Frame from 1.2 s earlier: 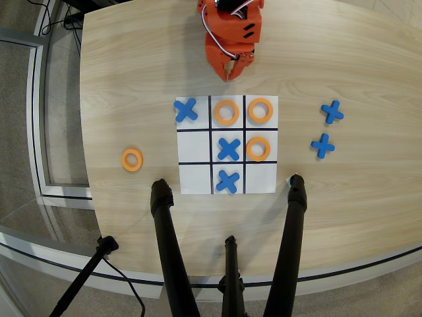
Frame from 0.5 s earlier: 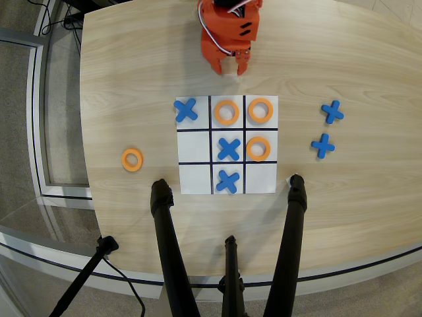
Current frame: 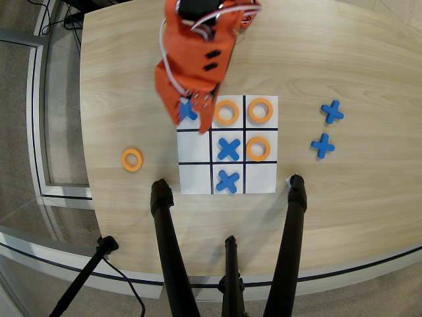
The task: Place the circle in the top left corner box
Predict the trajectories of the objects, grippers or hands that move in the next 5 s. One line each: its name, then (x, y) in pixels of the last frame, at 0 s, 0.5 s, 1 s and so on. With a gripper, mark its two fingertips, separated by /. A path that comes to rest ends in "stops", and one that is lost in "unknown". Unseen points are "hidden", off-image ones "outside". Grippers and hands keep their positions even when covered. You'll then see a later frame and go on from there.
orange ring: (132, 159) (132, 159) (132, 159) (132, 159) (132, 159) (130, 156) (133, 146) (173, 140) (251, 144) (268, 173) (261, 183)
gripper: (182, 125)/(200, 133) (136, 159)/(151, 168) (134, 156)/(147, 163) (131, 163)/(144, 169) (133, 161)/(149, 169) (137, 153)/(144, 158) (141, 144)/(143, 145) (173, 153)/(176, 154) (266, 144)/(269, 144) (283, 174)/(286, 173) (267, 185)/(270, 185)

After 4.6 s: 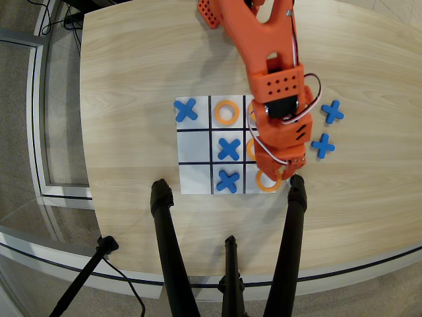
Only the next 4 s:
orange ring: (268, 180) (260, 184) (261, 178) stops
gripper: (278, 180)/(281, 180) (268, 186)/(271, 186) (268, 180)/(271, 180) (269, 180)/(273, 180) (266, 195)/(276, 194) (242, 114)/(251, 113) (221, 76)/(221, 76) (163, 21)/(163, 21) (164, 16)/(164, 16)

